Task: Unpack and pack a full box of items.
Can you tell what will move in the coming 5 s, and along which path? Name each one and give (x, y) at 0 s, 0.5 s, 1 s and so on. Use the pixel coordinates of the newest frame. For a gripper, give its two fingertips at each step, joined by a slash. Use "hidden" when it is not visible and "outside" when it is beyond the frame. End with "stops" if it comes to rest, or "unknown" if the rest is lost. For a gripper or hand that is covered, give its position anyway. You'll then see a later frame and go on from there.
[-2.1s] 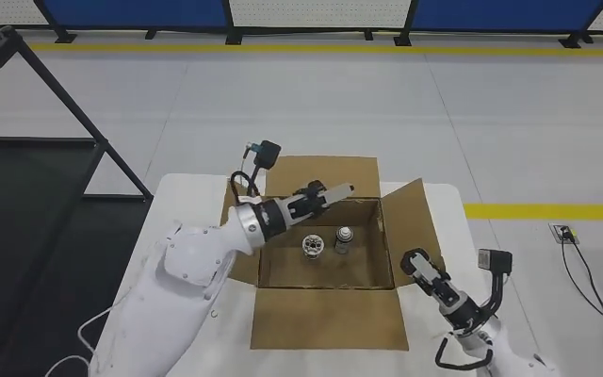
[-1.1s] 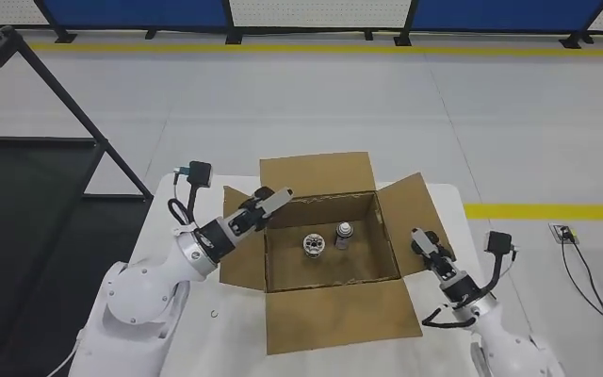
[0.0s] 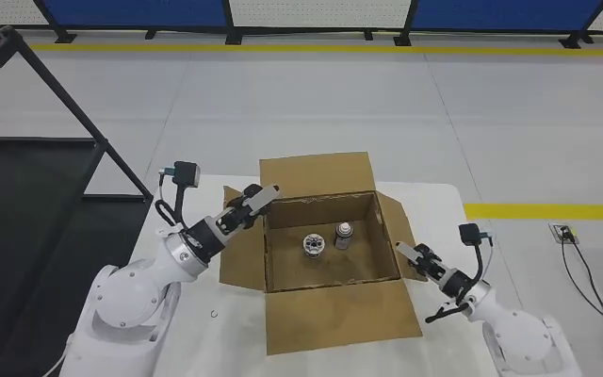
open cardboard box: (328, 244) (315, 243) stops
small spray can: (343, 236) (335, 238) (333, 240) (333, 240) (333, 240) (333, 240) (333, 240) (333, 240) (333, 240) (331, 238) (327, 230)
silver cylindrical metal part: (314, 246) (305, 245) (303, 244) stops
robot's left gripper: (264, 193)/(275, 189) (256, 190)/(265, 183) (250, 190)/(257, 183) (249, 190)/(255, 183) (225, 186)/(224, 180) (196, 209)/(181, 202) (197, 210)/(182, 203) (180, 212)/(147, 202) (175, 215)/(134, 207) stops
robot's right gripper: (397, 244)/(414, 251) (386, 266)/(400, 264) (374, 271)/(394, 270) (381, 261)/(396, 261) (363, 251)/(377, 241) (311, 244)/(339, 232) (307, 248)/(339, 233) (300, 250)/(342, 221) (310, 246)/(352, 220) (317, 243)/(345, 227) (315, 231)/(327, 223)

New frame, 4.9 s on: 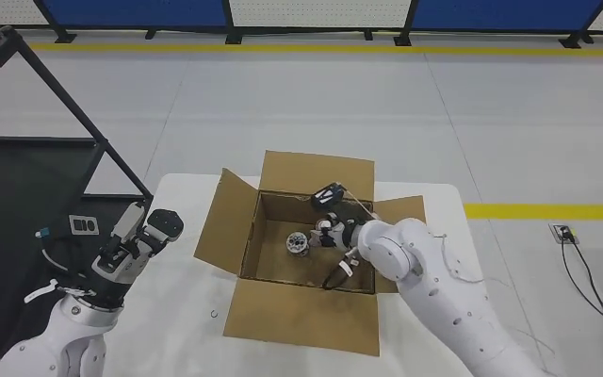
open cardboard box: (311, 244) (311, 244) (311, 244) (311, 244) (311, 244) (311, 244) (310, 244) (305, 243) (296, 242) stops
small spray can: (323, 231) (341, 227) (437, 207) (469, 224) (474, 239) (465, 253) (450, 245) (427, 231) (419, 226) (437, 236) (450, 245)
robot's right gripper: (313, 231)/(324, 224) (335, 229)/(350, 220) (433, 204)/(450, 206) (466, 212)/(482, 217) (471, 231)/(488, 237) (463, 243)/(479, 248) (443, 238)/(459, 241) (417, 222)/(433, 223) (411, 219)/(426, 219) (445, 233)/(461, 236) (445, 236)/(460, 239)

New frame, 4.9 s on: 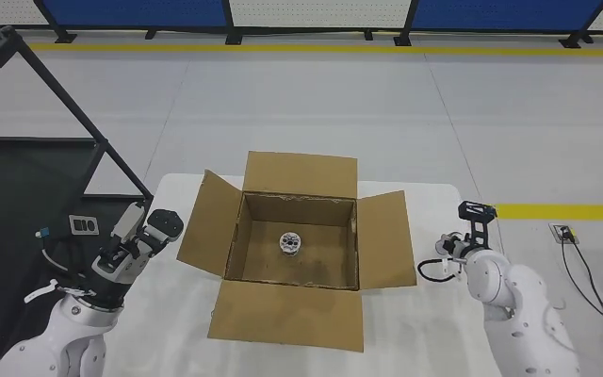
robot's left gripper: (175, 215)/(134, 207) (175, 215)/(134, 207) (175, 215)/(134, 207) (175, 215)/(134, 207) (163, 212)/(117, 206) (124, 217)/(65, 211) (125, 225)/(67, 219) (127, 224)/(68, 218) (122, 228)/(62, 222) stops
robot's right gripper: (445, 236)/(461, 239) (442, 241)/(457, 243) (437, 244)/(457, 246) (436, 224)/(491, 238) (398, 207)/(457, 203) (296, 255)/(348, 220) (273, 253)/(319, 224) (274, 256)/(319, 228) (269, 255)/(311, 226) (275, 252)/(302, 233) (278, 240)/(297, 228)

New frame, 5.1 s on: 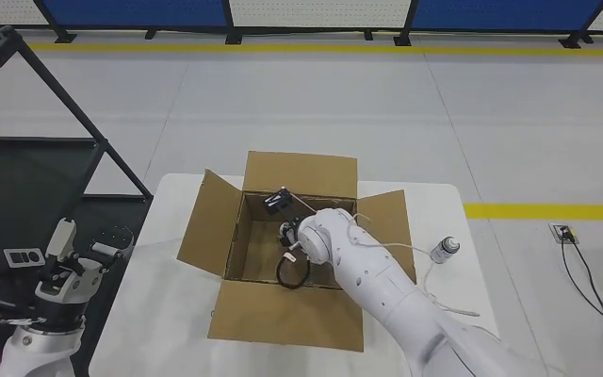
silver cylindrical metal part: (289, 233) (288, 225) (288, 224) (285, 220) (320, 214) (420, 230) (455, 267) (447, 279) (443, 285) stops
robot's right gripper: (278, 238)/(297, 225) (276, 231)/(295, 218) (276, 230)/(296, 217) (273, 224)/(293, 211) (309, 216)/(332, 202) (420, 224)/(449, 220) (441, 265)/(467, 267) (435, 278)/(460, 280) stops

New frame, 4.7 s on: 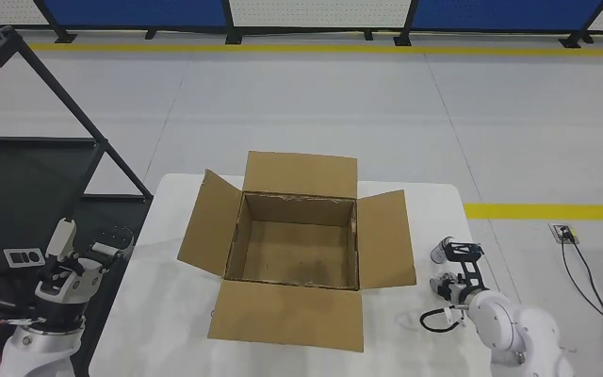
silver cylindrical metal part: (443, 285) (443, 285) (443, 286) (443, 286) (443, 286) (443, 286) (443, 286) (443, 286) (443, 286) (447, 282) (463, 261)
robot's right gripper: (432, 281)/(458, 282) (430, 281)/(458, 282) (422, 283)/(467, 286) (429, 259)/(482, 266) (421, 247)/(463, 240) (412, 301)/(436, 260) (412, 302)/(439, 257) (432, 297)/(472, 265) (429, 295)/(468, 268) (437, 282)/(454, 271) (454, 263)/(472, 252)

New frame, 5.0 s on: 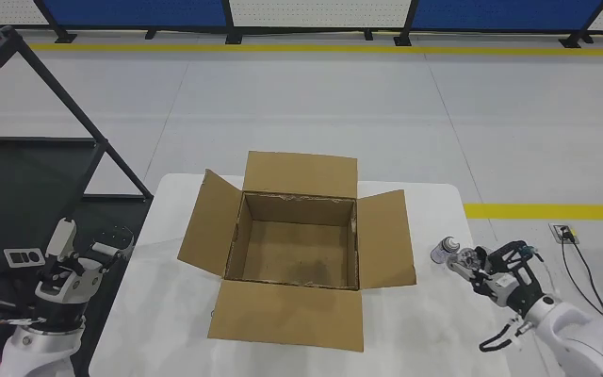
silver cylindrical metal part: (463, 261) (414, 255) (365, 248) (327, 243) (305, 239) (284, 232) (284, 237) (282, 242) stops
robot's left gripper: (122, 228)/(63, 222) (119, 228)/(58, 222) (79, 242)/(4, 240) stops
robot's right gripper: (454, 263)/(472, 252) (441, 250)/(461, 235) (372, 253)/(390, 232) (301, 252)/(319, 231) (299, 252)/(317, 231) (272, 236)/(287, 218) (277, 243)/(290, 228) (275, 247)/(287, 232) (268, 257)/(293, 224) (262, 255)/(290, 213) (270, 256)/(306, 210)

